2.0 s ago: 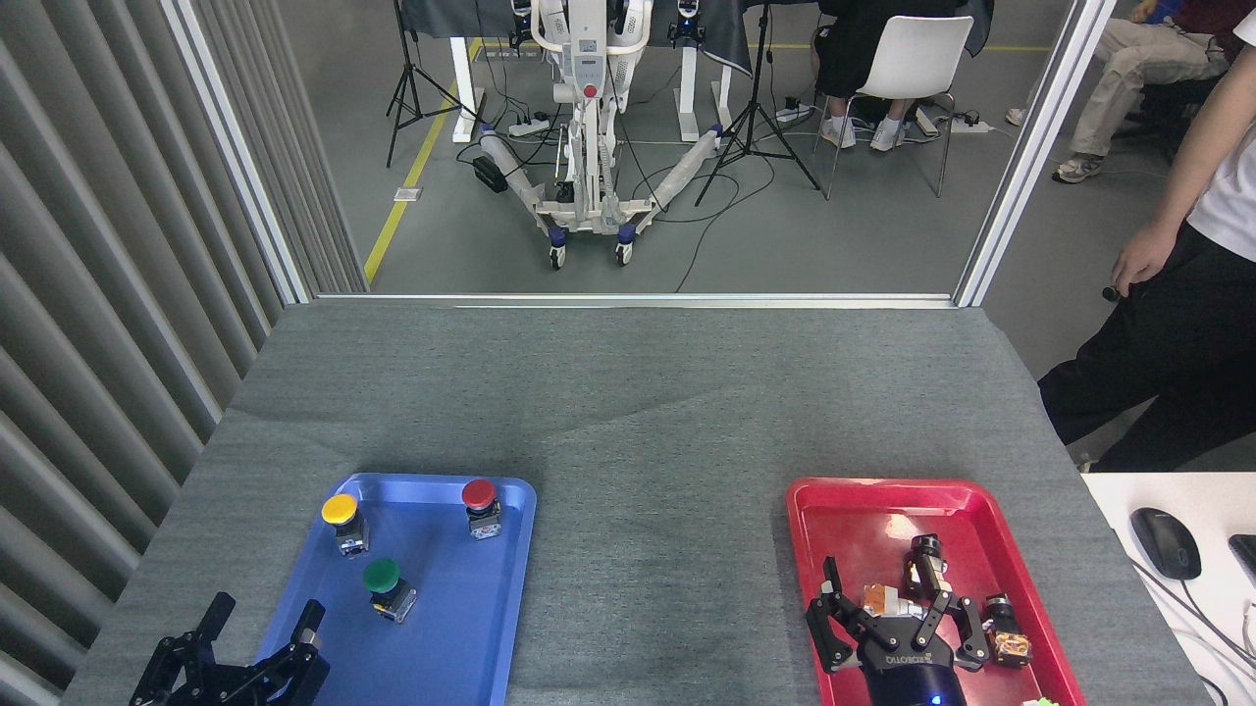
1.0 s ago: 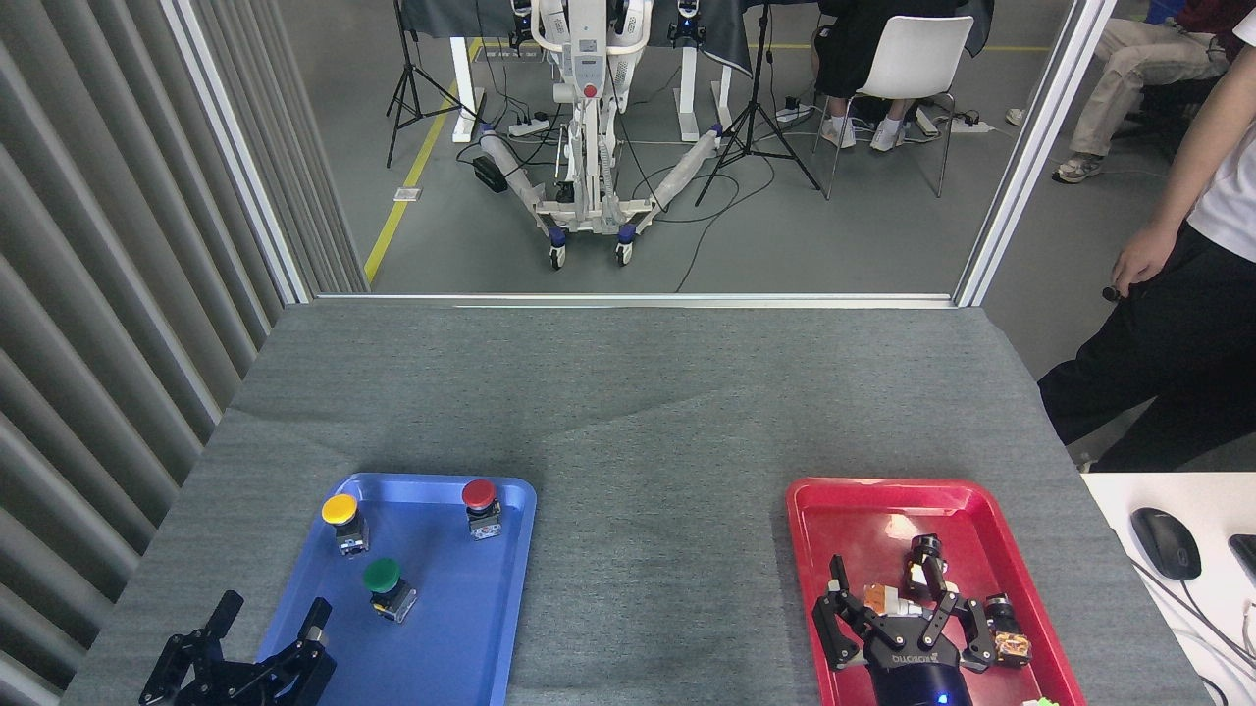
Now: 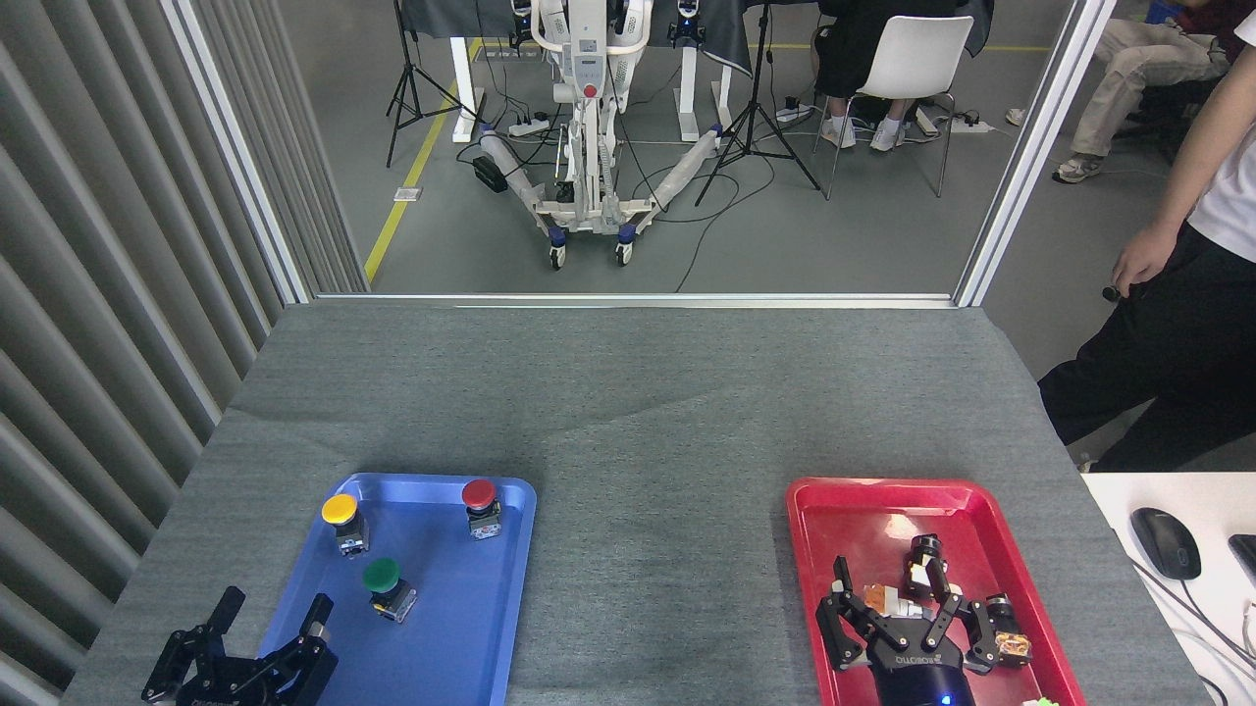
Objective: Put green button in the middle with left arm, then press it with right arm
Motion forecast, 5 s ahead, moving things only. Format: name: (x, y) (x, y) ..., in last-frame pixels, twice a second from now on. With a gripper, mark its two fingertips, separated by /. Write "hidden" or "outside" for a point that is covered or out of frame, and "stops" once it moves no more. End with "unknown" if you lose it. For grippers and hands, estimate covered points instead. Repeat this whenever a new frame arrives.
green push button: (389, 590) (389, 590) (389, 590) (389, 590) (391, 591) (437, 574) (535, 554) (622, 571) (666, 590) (656, 590) (637, 584)
robot's left gripper: (238, 581)/(319, 587) (273, 574)/(351, 586) (335, 589)/(407, 613) (338, 581)/(406, 602) (396, 570)/(402, 573) (431, 557)/(431, 557) (569, 541)/(569, 541) (635, 558)/(635, 558) (683, 580)/(683, 580) (659, 568)/(676, 581) (617, 560)/(679, 605)
robot's right gripper: (928, 558)/(841, 557) (933, 558)/(847, 559) (943, 570)/(856, 573) (947, 573)/(860, 574) stops

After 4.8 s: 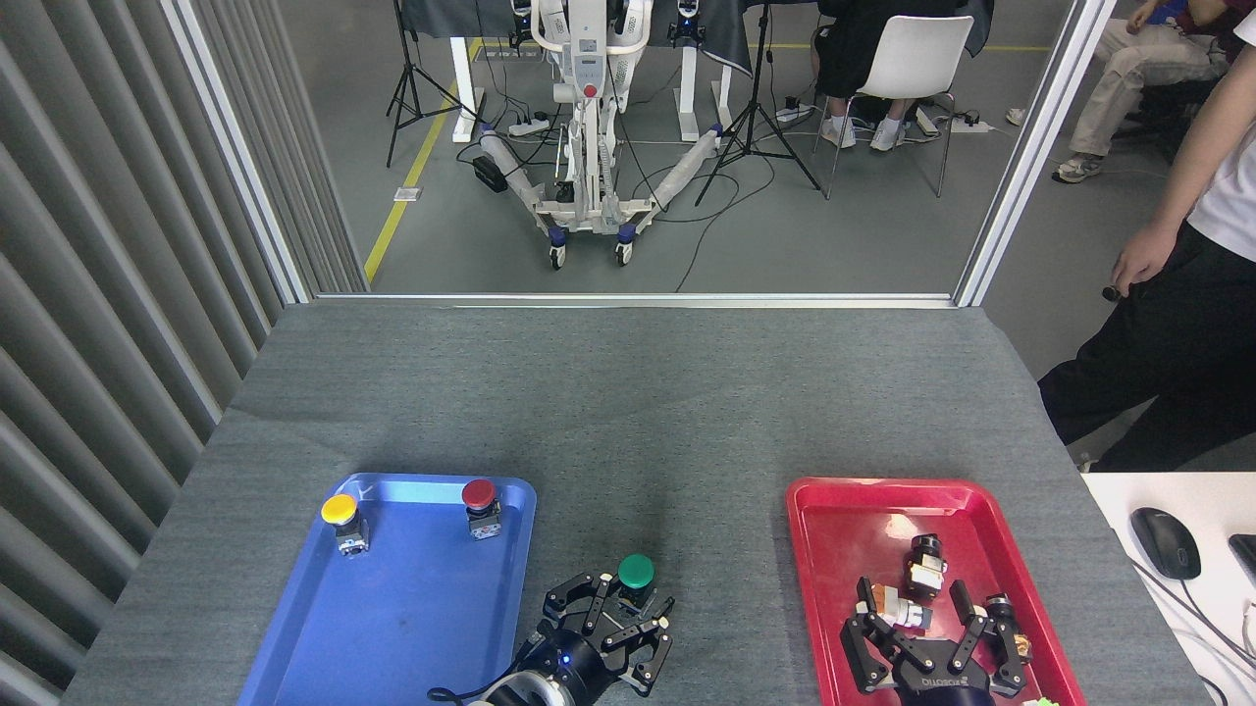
robot's left gripper: (617, 559)/(679, 604) (605, 547)/(671, 589) (380, 560)/(463, 568) (343, 574)/(420, 580) (342, 586)/(419, 590) stops
robot's right gripper: (952, 579)/(865, 579) (946, 577)/(861, 577) (854, 559)/(810, 563) (700, 539)/(684, 543) (664, 548)/(664, 548) (654, 563)/(654, 563) (646, 573)/(646, 573) (710, 518)/(668, 527) (887, 569)/(804, 572) (920, 578)/(833, 577) (923, 575)/(835, 575)

